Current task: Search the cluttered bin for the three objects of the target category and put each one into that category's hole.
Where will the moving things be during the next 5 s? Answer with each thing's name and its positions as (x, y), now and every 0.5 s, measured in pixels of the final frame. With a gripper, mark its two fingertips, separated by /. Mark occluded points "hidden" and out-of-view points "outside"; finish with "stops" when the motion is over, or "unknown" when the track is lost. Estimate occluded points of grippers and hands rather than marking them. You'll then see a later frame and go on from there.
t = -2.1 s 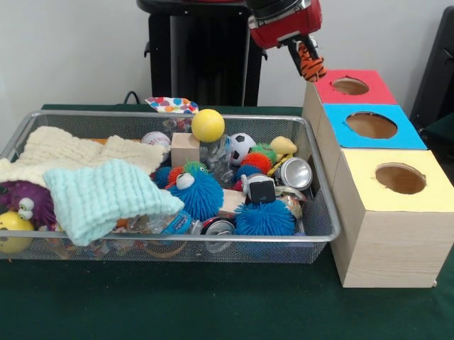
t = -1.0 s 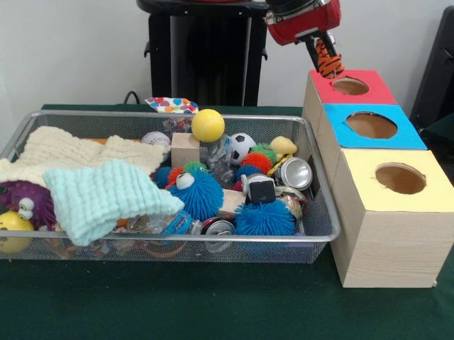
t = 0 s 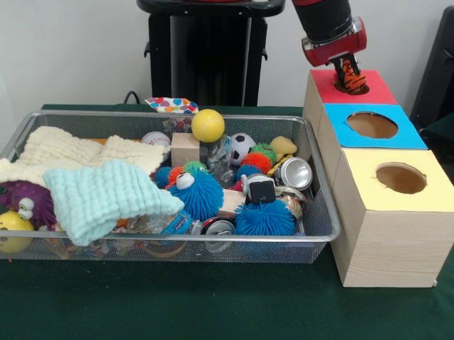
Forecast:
orange tiger plush: (352, 76) (350, 79) (350, 79) (350, 78) (348, 67) (344, 70) stops
gripper: (349, 85)/(348, 86) (346, 89)/(345, 90) (351, 90)/(343, 92) (353, 89)/(341, 93) (354, 76)/(340, 81) (351, 47)/(330, 54) (345, 46)/(323, 53) (339, 51)/(317, 56) (331, 63)/(308, 67) (322, 69)/(298, 73) (316, 71)/(292, 74)

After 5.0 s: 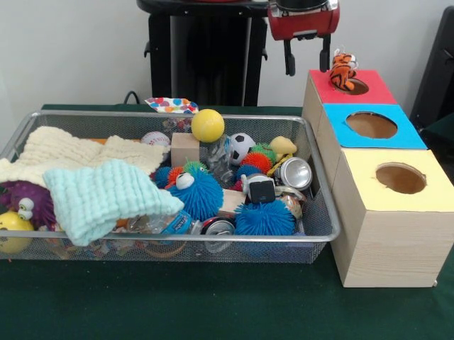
gripper: (315, 71)/(291, 74) (313, 72)/(289, 75) (310, 81)/(287, 84) (294, 98)/(272, 100) (282, 100)/(260, 103) (275, 113)/(253, 115) (272, 119)/(249, 120) (271, 119)/(249, 120) (271, 121)/(249, 122) (272, 135)/(250, 136) (269, 142)/(248, 143)

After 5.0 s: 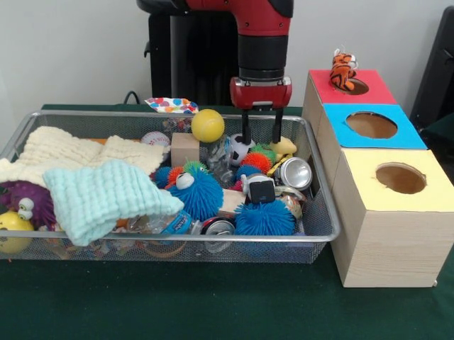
yellow tennis ball: (208, 125) (209, 126) (211, 128) (211, 128) (211, 128) (211, 128) (211, 128) (212, 129) (213, 130) (214, 131) (216, 136)
gripper: (269, 142)/(248, 143) (269, 146)/(247, 148) (284, 137)/(263, 140) (299, 126)/(278, 129) (298, 126)/(276, 128) (295, 126)/(274, 128) (285, 132)/(264, 133) (281, 139)/(260, 141) (285, 146)/(265, 149) (285, 148)/(276, 150) (285, 147)/(285, 147)

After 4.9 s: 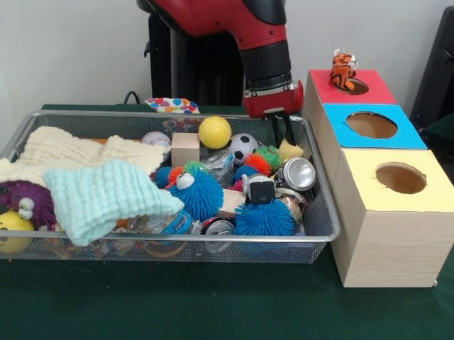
yellow duck plush: (288, 152) (295, 144) (299, 128) (291, 123) (287, 105) (287, 93) (287, 91) (288, 88) (290, 84) (293, 89) (296, 100)
yellow tennis ball: (215, 132) (220, 149) stops
small soccer ball: (243, 149) (254, 149) stops
gripper: (284, 148)/(284, 148) (293, 138)/(293, 138) (299, 121)/(299, 121) (289, 114)/(289, 114) (287, 95)/(287, 95) (285, 85)/(285, 85) (285, 85)/(285, 85) (287, 77)/(287, 77) (288, 77)/(288, 77) (293, 77)/(293, 77) (295, 92)/(295, 92)

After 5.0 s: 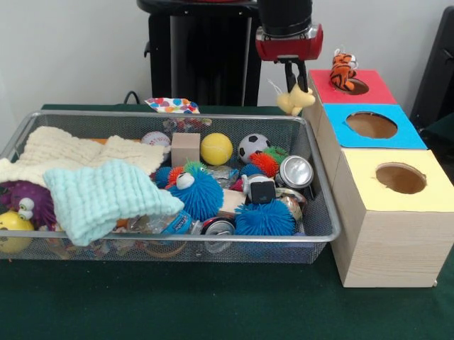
yellow duck plush: (296, 100) (298, 94) (301, 87) (310, 69) (320, 51) (319, 50) (321, 51) (326, 53) (329, 59) (326, 63) (324, 63)
gripper: (294, 92)/(294, 92) (298, 86)/(298, 86) (300, 82)/(300, 82) (310, 60)/(310, 60) (320, 41)/(320, 41) (316, 42)/(316, 42) (319, 43)/(319, 43) (325, 44)/(325, 44) (328, 51)/(328, 51) (326, 56)/(326, 56) (324, 55)/(324, 55)

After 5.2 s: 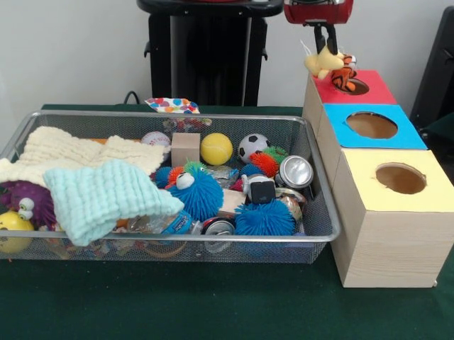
yellow duck plush: (323, 62) (321, 62) (320, 62) (320, 63) (325, 64) (333, 65) (335, 66) (336, 66) (335, 65) (330, 68) (315, 81)
gripper: (323, 54)/(323, 54) (321, 54)/(321, 54) (319, 54)/(319, 54) (319, 55)/(319, 55) (323, 57)/(323, 57) (332, 56)/(332, 56) (334, 57)/(334, 57) (334, 57)/(334, 57) (333, 56)/(333, 56) (330, 58)/(330, 58) (314, 75)/(314, 75)

